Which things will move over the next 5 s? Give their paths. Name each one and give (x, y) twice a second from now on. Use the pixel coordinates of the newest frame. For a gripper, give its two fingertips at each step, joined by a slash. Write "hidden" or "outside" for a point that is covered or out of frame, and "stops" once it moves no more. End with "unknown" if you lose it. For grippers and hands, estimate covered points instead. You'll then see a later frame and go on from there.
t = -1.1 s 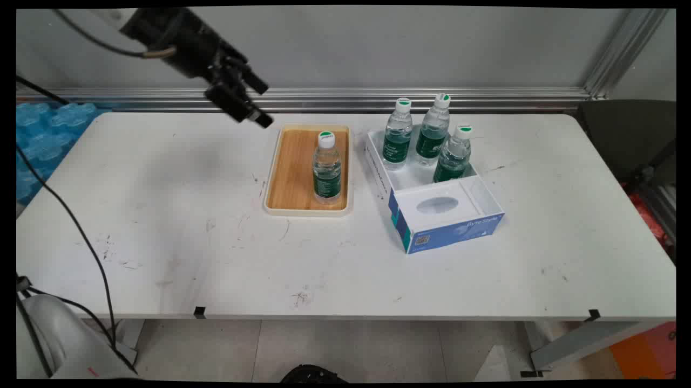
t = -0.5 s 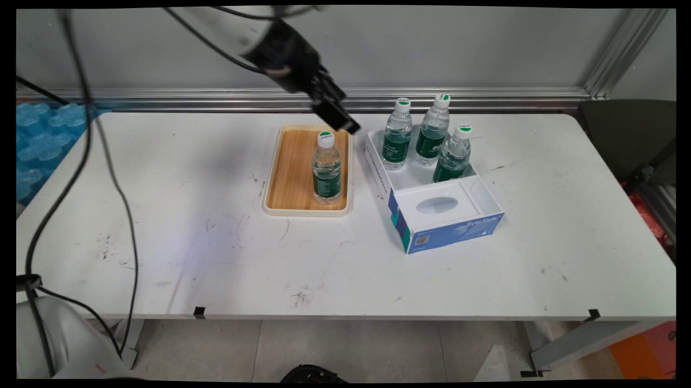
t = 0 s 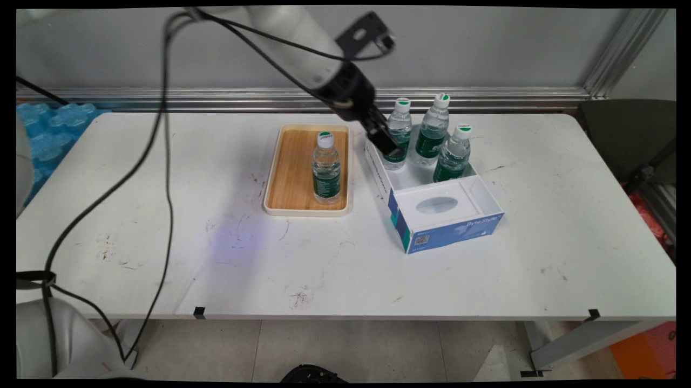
water bottle with green label: (452, 160) (452, 160) (453, 159) (459, 157) (461, 157) (463, 147) (461, 126) (444, 92) (398, 55) (340, 43) (314, 61)
black robot gripper: (393, 151)/(378, 117) (432, 170)/(418, 135) (453, 177)/(442, 144) (467, 181)/(455, 149) (470, 181)/(461, 156) (471, 170)/(465, 151) (469, 151)/(463, 131) (451, 117)/(446, 99) (405, 77)/(403, 60) (342, 63)/(344, 48) (311, 80)/(316, 65)

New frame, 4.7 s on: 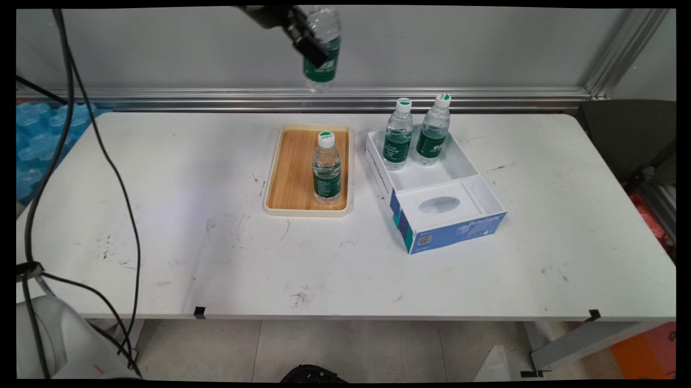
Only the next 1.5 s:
water bottle with green label: (322, 41) (310, 72) (312, 99) (321, 114)
black robot gripper: (322, 61)/(325, 46) (306, 90)/(311, 74) (308, 115)/(313, 98) (318, 129)/(321, 112)

